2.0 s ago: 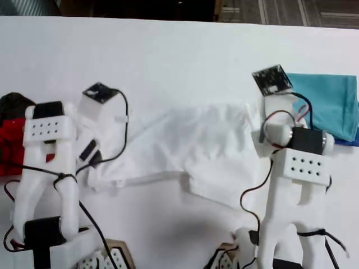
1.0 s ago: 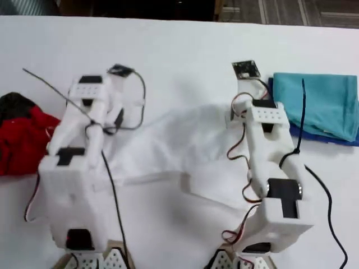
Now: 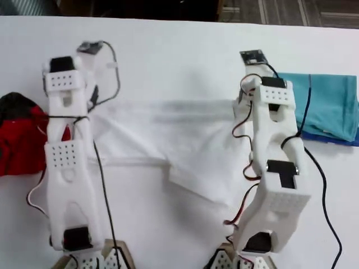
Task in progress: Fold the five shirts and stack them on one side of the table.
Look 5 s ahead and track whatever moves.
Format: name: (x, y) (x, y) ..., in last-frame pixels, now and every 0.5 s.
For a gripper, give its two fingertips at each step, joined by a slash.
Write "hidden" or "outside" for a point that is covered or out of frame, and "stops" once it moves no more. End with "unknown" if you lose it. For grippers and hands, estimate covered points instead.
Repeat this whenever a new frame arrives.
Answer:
left gripper: (86, 110)/(89, 112) (87, 116)/(98, 120) (80, 141)/(90, 144) (76, 159)/(85, 161) (79, 167)/(85, 169) (83, 167)/(87, 168) (86, 160)/(90, 162) (89, 161)/(93, 162) stops
right gripper: (242, 112)/(238, 112) (234, 143)/(222, 147) (233, 158)/(221, 162) (235, 167)/(223, 170) (241, 166)/(230, 169) (238, 159)/(226, 162) (235, 172)/(223, 178) (244, 177)/(234, 180) (240, 171)/(229, 174) (246, 163)/(239, 165) (250, 156)/(246, 156)

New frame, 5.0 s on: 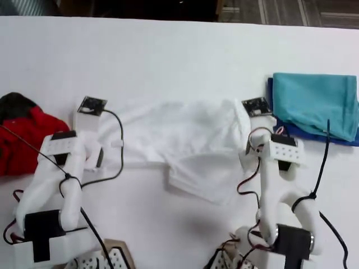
right gripper: (250, 156)/(246, 156) (239, 112)/(235, 113) (240, 98)/(235, 98) (242, 95)/(237, 95) (244, 92)/(231, 93) (221, 121)/(210, 126) (201, 169)/(191, 175) (197, 182)/(187, 189) (195, 182)/(188, 188) (194, 181)/(190, 184) (198, 161)/(194, 163)

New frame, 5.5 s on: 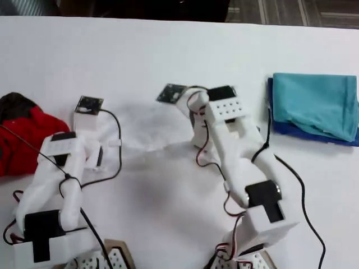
left gripper: (89, 162)/(93, 163) (89, 162)/(93, 163) (89, 162)/(93, 163) (89, 162)/(93, 163) (89, 162)/(93, 163) (89, 162)/(93, 163) (89, 162)/(93, 163) (89, 162)/(93, 163) (89, 162)/(93, 163) (71, 142)/(75, 143) (39, 134)/(43, 134)
right gripper: (203, 140)/(199, 142) (202, 121)/(198, 123) (207, 105)/(198, 109) (219, 126)/(207, 131) (229, 145)/(222, 148) (239, 128)/(234, 130) (213, 121)/(208, 123) (201, 120)/(194, 124) (213, 116)/(204, 120) (231, 148)/(222, 151) (234, 147)/(224, 150)

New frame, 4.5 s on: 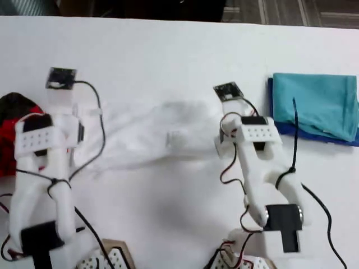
white shirt: (161, 133) (161, 133) (161, 133) (161, 133) (161, 133) (161, 133) (162, 133) (131, 136) (141, 134) (166, 131) (174, 131)
red shirt: (28, 142) (24, 141) (15, 140) stops
black shirt: (16, 108) (16, 108) (10, 102) (10, 102) (10, 102) (10, 102) (10, 102) hidden (10, 102) stops
left gripper: (71, 142)/(75, 143) (39, 134)/(43, 134) (4, 129)/(8, 128) (58, 122)/(70, 120) (66, 128)/(81, 127) (75, 133)/(91, 132) (87, 132)/(91, 132) (52, 136)/(56, 135) (76, 120)/(80, 120) (154, 114)/(157, 115) (187, 112)/(190, 114)
right gripper: (231, 148)/(222, 151) (234, 147)/(224, 150) (237, 150)/(227, 152) (243, 157)/(234, 159) (242, 163)/(233, 165) (241, 168)/(232, 170) (241, 169)/(232, 171) (241, 169)/(232, 171) (248, 168)/(238, 169) (253, 168)/(243, 169) (254, 169)/(244, 169)

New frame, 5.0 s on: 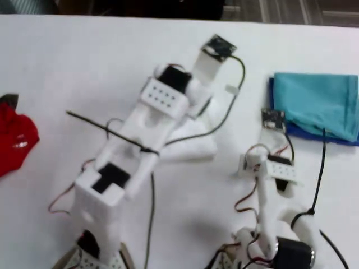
left gripper: (187, 112)/(190, 114) (190, 112)/(193, 114) (193, 113)/(196, 115) (194, 112)/(204, 119) (179, 99)/(191, 106) (99, 92)/(112, 95) (66, 148)/(76, 149) (67, 173)/(75, 173) (70, 180)/(77, 180) stops
right gripper: (254, 169)/(244, 169) (253, 168)/(244, 169) (253, 168)/(243, 169) (253, 168)/(243, 169) (253, 168)/(243, 169) (250, 138)/(240, 139) (184, 108)/(173, 112) (162, 110)/(154, 114) (162, 110)/(157, 113) (150, 110)/(141, 115) (152, 123)/(148, 126)

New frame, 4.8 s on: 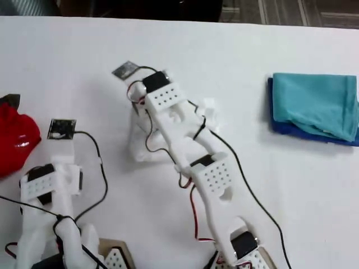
white shirt: (174, 131) (176, 134) (177, 137) (178, 138) (178, 138) (178, 138) (178, 136) (181, 126) stops
left gripper: (70, 180)/(77, 180) (70, 181)/(78, 181) (71, 182)/(78, 182) (71, 182)/(78, 182) (71, 182)/(78, 182) (71, 182)/(78, 182) (71, 182)/(78, 182) (71, 182)/(78, 182) (71, 182)/(78, 182) (73, 142)/(81, 143) (130, 112)/(138, 114)
right gripper: (145, 118)/(141, 122) (163, 130)/(159, 133) (180, 136)/(175, 139) (197, 119)/(186, 124) (213, 110)/(204, 113) (212, 106)/(206, 108) (211, 104)/(207, 105) (213, 85)/(209, 86) (214, 91)/(206, 94) (224, 94)/(214, 96) (227, 148)/(215, 151)

